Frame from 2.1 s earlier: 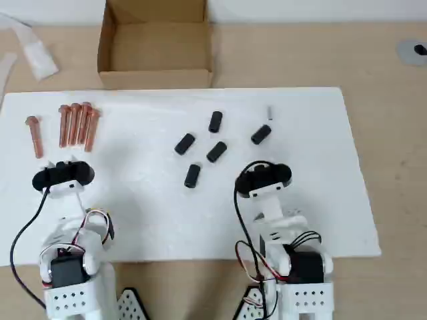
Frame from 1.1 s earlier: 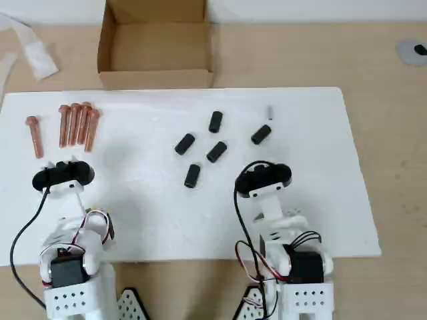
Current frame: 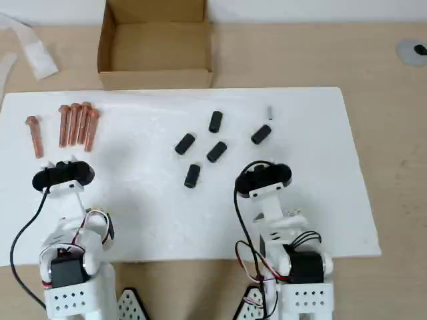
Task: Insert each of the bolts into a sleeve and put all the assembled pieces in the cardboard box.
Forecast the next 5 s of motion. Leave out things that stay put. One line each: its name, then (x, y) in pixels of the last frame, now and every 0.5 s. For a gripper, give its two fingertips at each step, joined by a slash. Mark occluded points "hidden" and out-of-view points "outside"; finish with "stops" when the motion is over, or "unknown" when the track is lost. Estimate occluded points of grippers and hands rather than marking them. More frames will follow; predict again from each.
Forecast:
left gripper: (81, 211)/(89, 209) (81, 207)/(89, 205) (54, 176)/(64, 173) (24, 136)/(37, 131) (22, 132)/(38, 126) (25, 133)/(39, 128) (28, 132)/(39, 127) (29, 133)/(39, 129) (14, 136)/(23, 133) (12, 139)/(21, 136) (13, 143)/(23, 139)
right gripper: (259, 215)/(267, 213) (259, 209)/(267, 207) (259, 184)/(270, 182) (251, 153)/(265, 150) (220, 137)/(236, 132) (218, 138)/(234, 133) (218, 138)/(234, 133) (187, 151)/(204, 143) (184, 146)/(201, 141) (179, 144)/(197, 141) (175, 146)/(195, 145)

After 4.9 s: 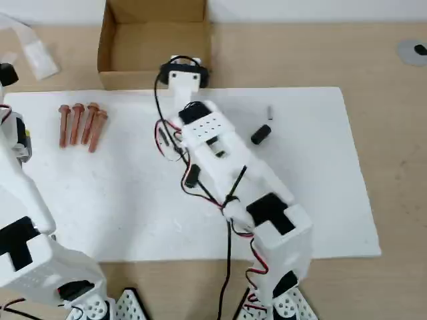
copper bolt: hidden hidden hidden hidden (24, 151) (37, 148) (69, 140) (125, 135) (133, 139) (139, 141) (143, 135)
black sleeve: (185, 143) hidden hidden hidden (188, 158) hidden (196, 140) (162, 159) stops
black sleeve: (192, 176) (192, 176) (192, 176) (192, 176) (200, 179) (219, 185) hidden (240, 190) hidden hidden hidden
left gripper: (13, 143)/(23, 139) (13, 143)/(23, 139) (15, 147)/(25, 145) (15, 147)/(25, 144) (19, 146)/(29, 143) (30, 143)/(40, 139) (57, 131)/(68, 126) (114, 126)/(127, 123) (120, 129)/(133, 126) (126, 131)/(139, 127) (129, 124)/(143, 121)
right gripper: (175, 146)/(195, 145) (176, 148)/(195, 147) (179, 147)/(193, 145) (182, 152)/(195, 148) (184, 146)/(197, 142) (191, 119)/(204, 114) (191, 144)/(202, 137) (158, 165)/(168, 156) stops

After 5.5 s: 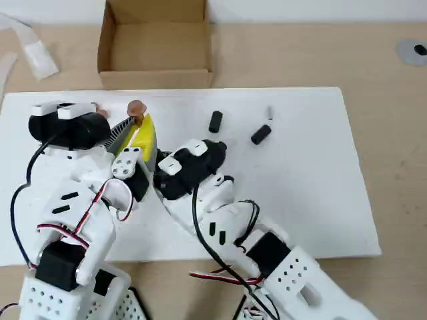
copper bolt: (146, 128) (149, 127) (170, 144) hidden hidden hidden hidden hidden hidden hidden hidden
black sleeve: (160, 157) (161, 153) (171, 144) hidden hidden hidden hidden hidden hidden hidden hidden
left gripper: (133, 117)/(146, 115) (135, 117)/(149, 115) (156, 141)/(169, 141) (114, 135)/(126, 134) (86, 137)/(98, 137) (80, 145)/(91, 144) (80, 147)/(92, 146) (58, 139)/(73, 135) (52, 130)/(68, 126) (52, 121)/(67, 117) (55, 117)/(67, 113)
right gripper: (155, 161)/(166, 152) (157, 157)/(167, 148) (167, 148)/(177, 137) (169, 99)/(181, 92) (166, 45)/(178, 40) (177, 44)/(189, 40) (184, 61)/(197, 58) (184, 64)/(200, 61) stops

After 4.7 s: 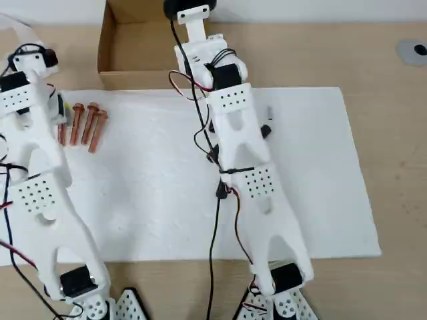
copper bolt: (64, 125) (62, 125) (59, 125) (47, 130) (43, 149) (43, 147) (43, 149) (45, 154) (37, 157) (29, 159) (41, 160)
left gripper: (52, 118)/(66, 113) (56, 117)/(67, 114) (54, 117)/(63, 115) (41, 120)/(51, 118) (36, 139)/(47, 136) (35, 139)/(46, 136) (35, 141)/(46, 138) (37, 147)/(48, 144) (27, 150)/(38, 146) (17, 153)/(28, 148) (24, 153)/(37, 147)
right gripper: (183, 65)/(202, 61) (184, 68)/(202, 64) (189, 80)/(206, 77) (198, 95)/(215, 93) (199, 110)/(219, 108) (202, 122)/(222, 121) (206, 124)/(222, 125) (207, 123)/(221, 125) (205, 105)/(219, 106) (204, 99)/(218, 98) (200, 154)/(214, 149)

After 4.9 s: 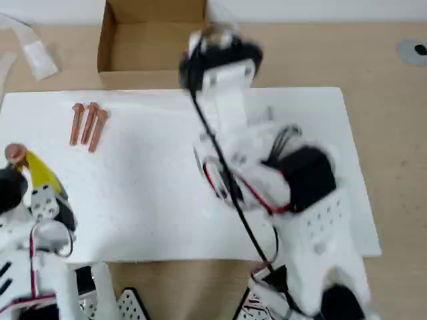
copper bolt: (32, 167) (75, 135) (74, 128) (119, 127) (146, 128) (149, 133) (153, 136) (160, 140) (171, 142) (186, 142) (198, 141)
black sleeve: hidden (191, 165) (169, 161) (167, 162) (167, 163) (167, 164) (168, 164) (169, 164) (176, 158) (188, 148) (197, 140)
left gripper: (16, 159)/(28, 153) (58, 129)/(73, 123) (54, 126)/(70, 117) (100, 123)/(118, 115) (127, 120)/(145, 114) (131, 123)/(149, 119) (137, 125)/(153, 123) (144, 129)/(160, 127) (143, 131)/(158, 130) (137, 133)/(152, 133) (121, 130)/(136, 131)
right gripper: (204, 150)/(218, 145) (185, 169)/(198, 161) (162, 165)/(175, 154) (160, 166)/(173, 154) (161, 167)/(174, 154) (161, 168)/(174, 155) (161, 168)/(175, 155) (162, 167)/(175, 155) (169, 160)/(182, 149) (180, 149)/(194, 139) (185, 122)/(200, 114)

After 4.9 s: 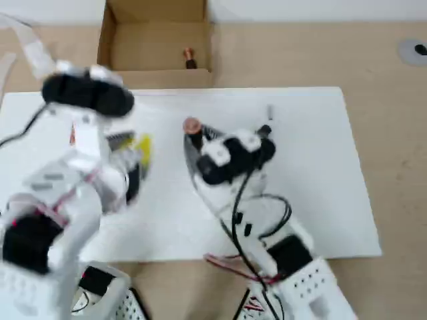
copper bolt: (198, 141) hidden hidden hidden hidden hidden (179, 65) stops
copper bolt: (76, 124) (76, 124) (76, 124) (76, 124) (76, 124) (76, 124) (76, 124) (78, 124) (71, 124) (58, 137) (59, 157)
copper bolt: hidden (89, 123) (89, 123) (89, 123) (89, 123) (89, 123) (92, 124) (111, 131) (123, 141) (128, 148) (129, 151)
copper bolt: hidden (97, 131) (97, 131) (97, 131) (97, 131) (97, 131) (99, 131) (118, 142) (131, 155) (133, 162) (133, 162)
black sleeve: (197, 140) hidden hidden hidden hidden hidden (179, 68) stops
left gripper: (132, 134)/(147, 135) (76, 113)/(93, 113) (77, 117)/(92, 117) (73, 121)/(84, 119) (65, 121)/(77, 118) (67, 109)/(81, 106) (69, 115)/(86, 113) (72, 114)/(84, 112) (66, 112)/(76, 111) (53, 124)/(63, 122) (53, 144)/(64, 143)
right gripper: (188, 139)/(204, 131) (173, 55)/(187, 49) (168, 48)/(181, 43) (173, 65)/(185, 60) (173, 67)/(189, 62) (177, 59)/(193, 54) (181, 65)/(198, 61) (182, 69)/(199, 64) (192, 75)/(210, 72) (203, 92)/(222, 94) (199, 115)/(219, 118)

